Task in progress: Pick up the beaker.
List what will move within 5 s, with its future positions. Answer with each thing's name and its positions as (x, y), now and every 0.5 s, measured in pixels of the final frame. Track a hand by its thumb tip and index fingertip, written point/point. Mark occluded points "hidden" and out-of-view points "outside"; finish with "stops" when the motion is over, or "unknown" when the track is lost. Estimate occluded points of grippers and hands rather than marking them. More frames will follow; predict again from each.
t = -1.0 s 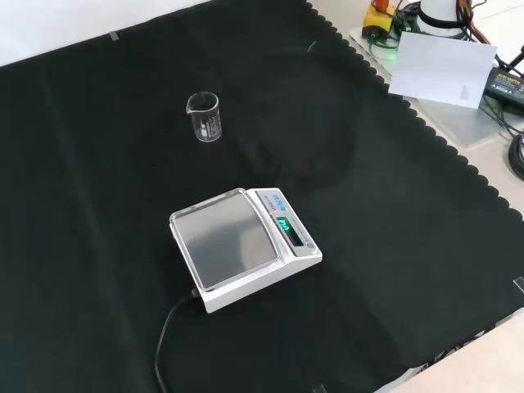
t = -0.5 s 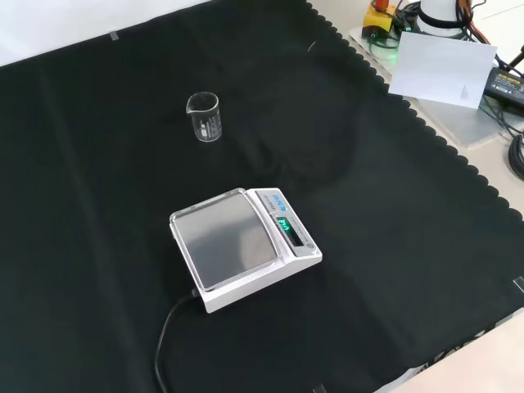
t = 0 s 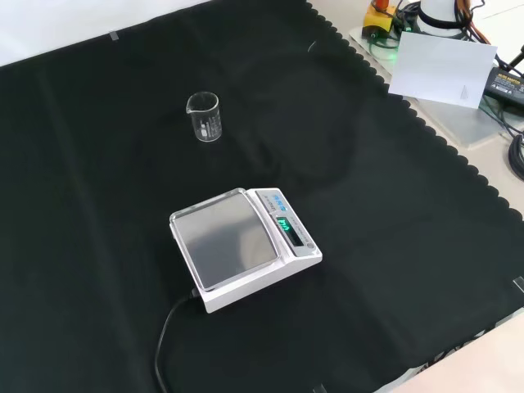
white robot hand: outside (282, 7)/(211, 0) (267, 31)/(195, 12) (257, 54)/(185, 32) (253, 76)/(181, 59) (246, 93)/(176, 78) (240, 102)/(172, 90) (237, 111)/(170, 99) (234, 119)/(168, 109) (229, 123)/(173, 118) (225, 125)/(185, 122)

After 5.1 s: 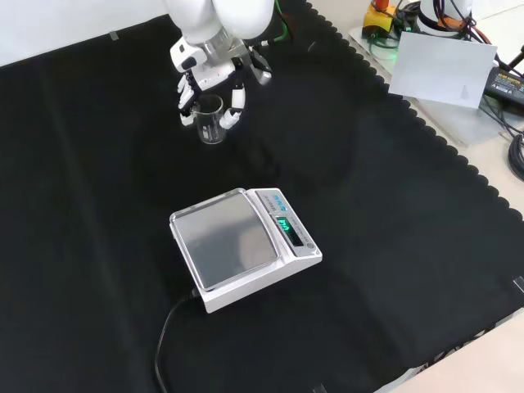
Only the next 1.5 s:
clear glass beaker: (210, 120) (210, 120) (210, 114) (210, 106)
white robot hand: (224, 125)/(187, 123) (225, 127)/(188, 124) (226, 121)/(193, 114) (226, 114)/(192, 107)

